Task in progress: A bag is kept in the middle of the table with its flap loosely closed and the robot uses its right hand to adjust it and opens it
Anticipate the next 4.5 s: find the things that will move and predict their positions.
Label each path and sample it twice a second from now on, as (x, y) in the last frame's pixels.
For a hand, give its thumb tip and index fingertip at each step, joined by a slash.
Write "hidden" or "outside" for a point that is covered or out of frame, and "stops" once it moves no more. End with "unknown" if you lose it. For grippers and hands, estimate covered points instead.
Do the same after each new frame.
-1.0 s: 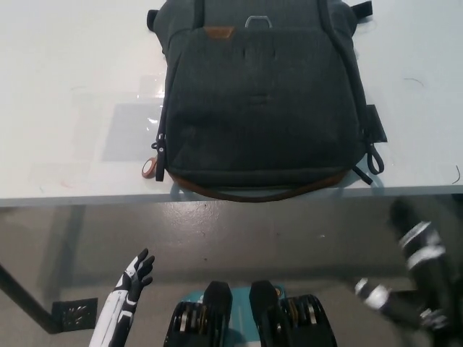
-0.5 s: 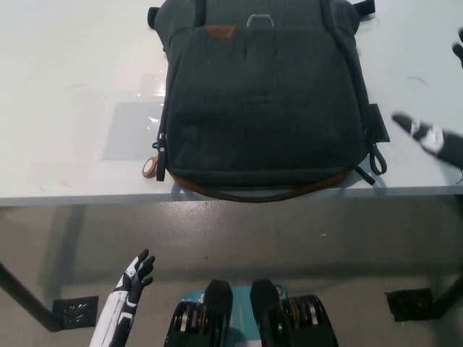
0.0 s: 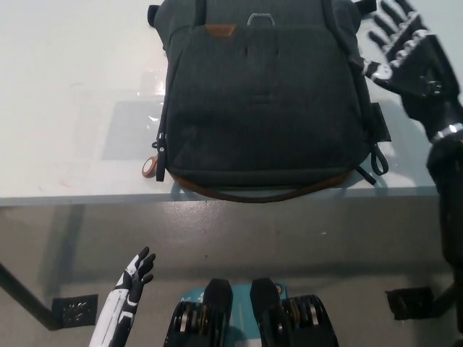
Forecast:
dark grey backpack: (264, 90) (264, 90) (264, 90) (269, 90) (278, 95) (280, 109) (275, 132) (276, 152) stops
left hand: (152, 276)/(148, 248) (153, 270)/(150, 242) (156, 259)/(153, 231) (157, 252)/(155, 225) (159, 243)/(158, 216) (160, 234)/(160, 207) (160, 219)/(162, 192) (160, 209)/(162, 183) stops
right hand: (349, 59)/(370, 34) (318, 67)/(334, 28) (321, 73)/(340, 47) (335, 66)/(345, 52) (358, 92)/(366, 77) (361, 172)/(375, 131) (333, 281)/(351, 188) (332, 328)/(324, 221) (352, 322)/(352, 222) (356, 331)/(381, 267)

